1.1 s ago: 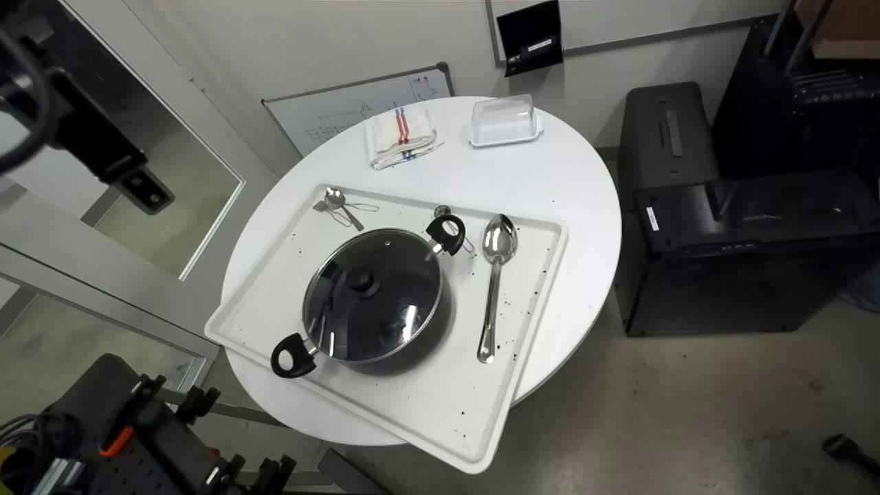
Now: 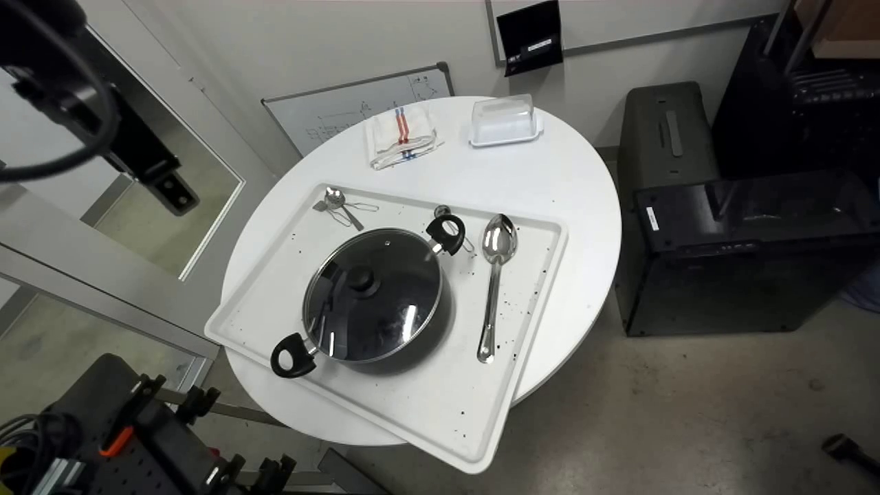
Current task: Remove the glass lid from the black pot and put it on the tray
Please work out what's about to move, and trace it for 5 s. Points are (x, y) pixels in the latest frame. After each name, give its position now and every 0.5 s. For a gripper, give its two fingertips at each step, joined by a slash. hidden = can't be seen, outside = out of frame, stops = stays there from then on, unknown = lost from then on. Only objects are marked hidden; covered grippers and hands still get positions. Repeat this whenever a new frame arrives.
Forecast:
gripper: (189, 210)/(139, 171) (254, 222)/(213, 193) (307, 232)/(269, 207) (348, 254)/(314, 232) (366, 270)/(332, 249) (372, 276)/(339, 256) (373, 285)/(340, 265) (376, 293)/(343, 272) (372, 291)/(354, 280) (375, 292)/(358, 280) (378, 279)/(361, 268)

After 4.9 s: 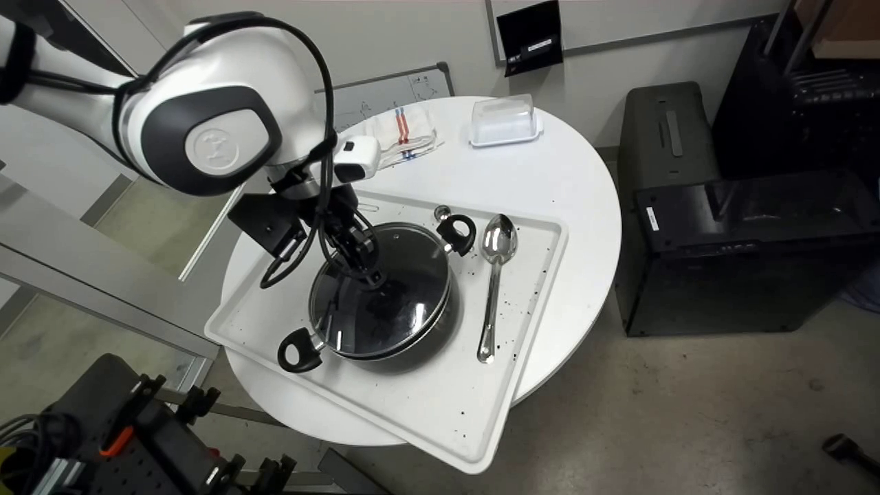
glass lid with black knob: (380, 289) (373, 251) (357, 237) (340, 227) (326, 225) (312, 231) (303, 243) (302, 258) (304, 269) (306, 280) (310, 282)
gripper: (378, 283)/(361, 272) (370, 245)/(352, 237) (357, 222)/(338, 219) (337, 215)/(318, 218) (324, 210)/(305, 218) (315, 214)/(296, 225) (299, 225)/(281, 237) (304, 240)/(285, 253) (306, 252)/(288, 265) (310, 264)/(292, 276) (314, 267)/(296, 279)

